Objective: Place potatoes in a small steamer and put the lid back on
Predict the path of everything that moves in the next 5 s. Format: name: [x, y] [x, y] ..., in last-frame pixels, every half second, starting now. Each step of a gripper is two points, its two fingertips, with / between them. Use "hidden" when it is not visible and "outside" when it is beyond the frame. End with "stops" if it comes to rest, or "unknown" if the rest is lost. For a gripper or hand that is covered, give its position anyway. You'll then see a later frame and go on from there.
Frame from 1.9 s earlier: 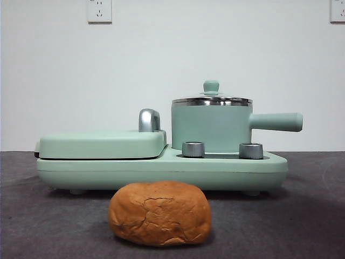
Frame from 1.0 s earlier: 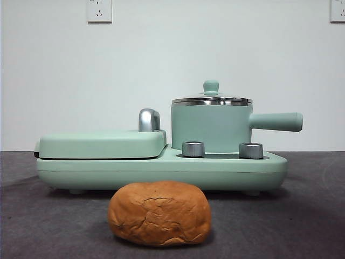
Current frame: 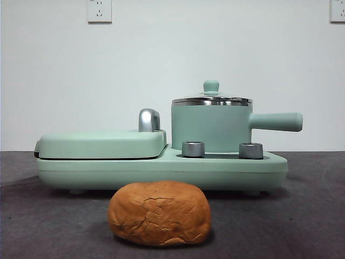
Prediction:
glass lid with green knob: [212, 94] [212, 94] [212, 94] [212, 94] [212, 94] [212, 94] [212, 94] [212, 94] [212, 94] [213, 94] [209, 81]
left gripper: outside outside [61, 31]/[73, 23] [90, 25]/[103, 18] [140, 37]/[155, 31] [177, 55]/[193, 50] [203, 72]/[220, 68] [207, 84]/[223, 80] [215, 91]/[221, 88] [217, 91]/[221, 88] [213, 75]/[217, 72]
right gripper: outside outside [323, 34]/[336, 36] [320, 35]/[342, 37] [320, 35]/[342, 38] [320, 36]/[343, 40] [321, 38]/[344, 42] [321, 39]/[344, 43] [321, 39]/[344, 43] [322, 41]/[344, 45] [322, 42]/[344, 45]

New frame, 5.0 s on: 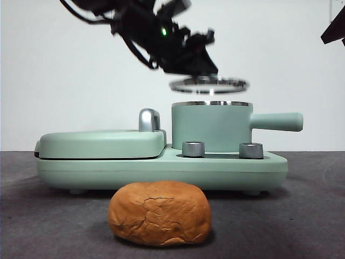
glass lid with green knob: [209, 81] [182, 56] [144, 44] [76, 30] [40, 16] [32, 18] [29, 19] [27, 22] stops
brown potato: [160, 214] [160, 214] [160, 214] [160, 214] [160, 214] [157, 215] [157, 190] [234, 131] [248, 58] [227, 56] [218, 89]
left gripper: [213, 74]/[217, 72] [186, 46]/[191, 43] [147, 29]/[153, 25] [82, 13]/[90, 9] [40, 0]/[47, 0] [32, 0]/[39, 0] [29, 0]/[37, 0] [27, 1]/[35, 0] stops
right gripper: [322, 42]/[344, 45] [323, 47]/[344, 51] [302, 54]/[319, 60] [253, 103]/[267, 108] [195, 169]/[209, 165] [170, 214]/[186, 202] [164, 192]/[184, 183] [234, 123]/[271, 122] [246, 48]/[280, 48] [224, 49]/[249, 47] [215, 85]/[236, 82]

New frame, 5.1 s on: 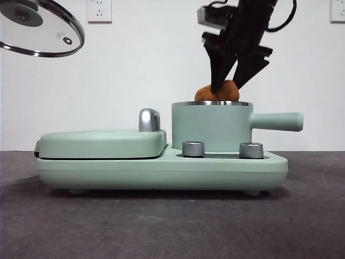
glass lid with green knob: [26, 25] [21, 32] [21, 32] [22, 31] [24, 28] [54, 15] [118, 24] [173, 50] [207, 70] [211, 82] [208, 90]
brown potato: [217, 97] [214, 114] hidden hidden hidden hidden hidden hidden hidden hidden hidden
left gripper: [26, 3]/[34, 0] [23, 11]/[30, 8] [23, 11]/[30, 8] [23, 10]/[31, 7] [25, 7]/[33, 4] [55, 0]/[63, 0] [122, 7]/[128, 4] [178, 36]/[183, 33] [211, 60]/[215, 58] [215, 76]/[219, 73] [213, 86]/[217, 84]
right gripper: [214, 93]/[234, 90] [208, 110]/[224, 108] [206, 102]/[224, 101] [214, 65]/[237, 68] [243, 63]/[270, 70] [275, 51]/[305, 60] [301, 43]/[332, 55] [307, 47]/[339, 58] [308, 48]/[340, 59] [308, 49]/[340, 60] [309, 52]/[342, 63]

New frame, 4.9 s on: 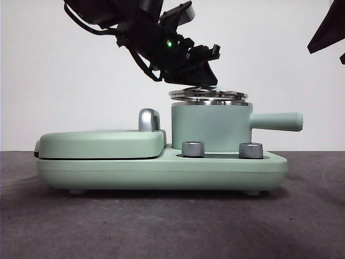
left gripper: [213, 85]/[217, 83] [214, 89]/[218, 86] [217, 90]/[221, 87] [217, 90]/[221, 88] [215, 91]/[221, 89] [201, 87]/[218, 83] [174, 61]/[193, 50] [142, 49]/[162, 36] [96, 72]/[119, 57] [38, 70]/[65, 54] [2, 62]/[30, 45]
right gripper: [309, 52]/[342, 63] [310, 52]/[342, 62] [310, 53]/[342, 62] [310, 53]/[342, 62] [310, 53]/[342, 62] [310, 53]/[342, 62] [310, 54]/[342, 63] [314, 61]/[344, 68] [317, 65]/[344, 72] [318, 67]/[344, 74] [318, 69]/[344, 75]

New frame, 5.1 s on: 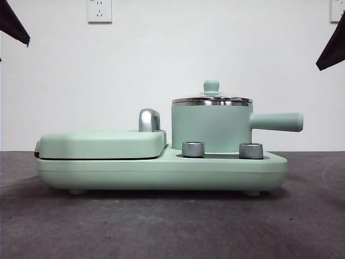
left gripper: [1, 60]/[29, 43] [0, 53]/[9, 43] outside outside outside outside outside outside outside outside outside
right gripper: [319, 69]/[344, 75] [330, 71]/[339, 73] [331, 71]/[338, 73] [331, 71]/[338, 73] [330, 70]/[337, 72] [330, 70]/[337, 71] outside outside outside outside outside

